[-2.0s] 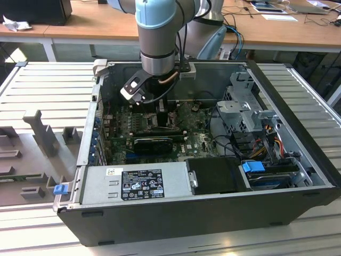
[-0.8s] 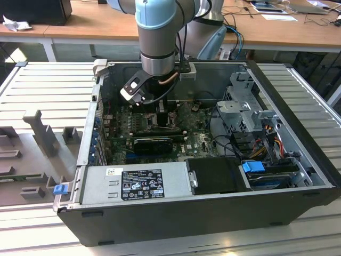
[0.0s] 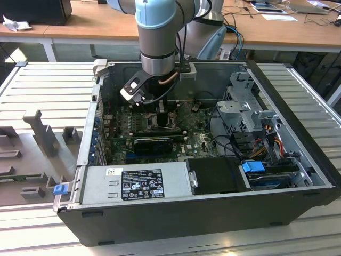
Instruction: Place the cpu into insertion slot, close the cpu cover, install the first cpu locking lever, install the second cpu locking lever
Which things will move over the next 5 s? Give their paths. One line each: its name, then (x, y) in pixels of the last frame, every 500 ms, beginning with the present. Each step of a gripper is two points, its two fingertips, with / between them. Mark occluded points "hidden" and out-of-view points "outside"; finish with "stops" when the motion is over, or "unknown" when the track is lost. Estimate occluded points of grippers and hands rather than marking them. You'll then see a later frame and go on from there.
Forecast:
gripper: (162, 128)/(161, 116) (162, 128)/(161, 116) (162, 127)/(161, 114) (162, 123)/(161, 116) (161, 118)/(161, 118) (161, 117)/(161, 117) stops

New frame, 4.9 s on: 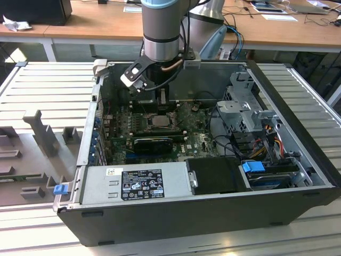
gripper: (162, 115)/(162, 114) (162, 114)/(162, 114) (162, 114)/(162, 114) (162, 114)/(162, 113) (163, 113)/(163, 113) (163, 113)/(163, 113) (163, 112)/(163, 112) (163, 111)/(163, 111) (163, 111)/(163, 111) (163, 109)/(163, 109) (165, 108)/(165, 107)

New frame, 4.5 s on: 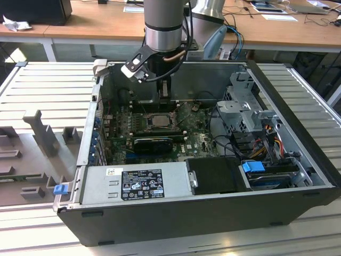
gripper: (163, 109)/(163, 109) (165, 108)/(165, 107) (168, 106)/(168, 106) (170, 106)/(170, 106) (172, 105)/(172, 105) (174, 103)/(174, 103) (180, 103)/(180, 103) (186, 103)/(186, 103) (188, 104)/(188, 104) (191, 107)/(191, 106) (194, 107)/(194, 107)

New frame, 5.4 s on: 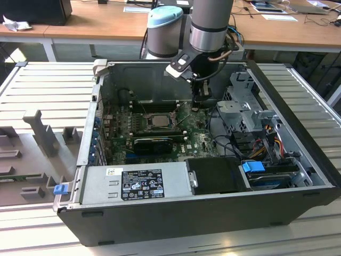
metal cpu socket cover: (183, 114) (181, 113) (180, 113) (179, 112) (177, 112) (175, 112) (172, 113) (169, 114) (165, 115) (163, 118) (162, 119)
gripper: (195, 108)/(195, 107) (192, 109)/(192, 109) (191, 109)/(191, 109) (189, 109)/(189, 109) (187, 109)/(187, 109) (184, 109)/(184, 109) (177, 110)/(177, 110) (172, 112)/(172, 112) (168, 114)/(168, 114) (164, 114)/(164, 114) (163, 114)/(163, 114)

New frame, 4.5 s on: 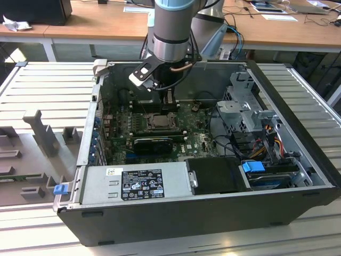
gripper: (164, 114)/(164, 114) (163, 114)/(163, 114) (162, 114)/(162, 114) (162, 113)/(162, 113) (162, 110)/(162, 110) (162, 107)/(162, 107) (162, 104)/(162, 104) (163, 102)/(163, 102) stops

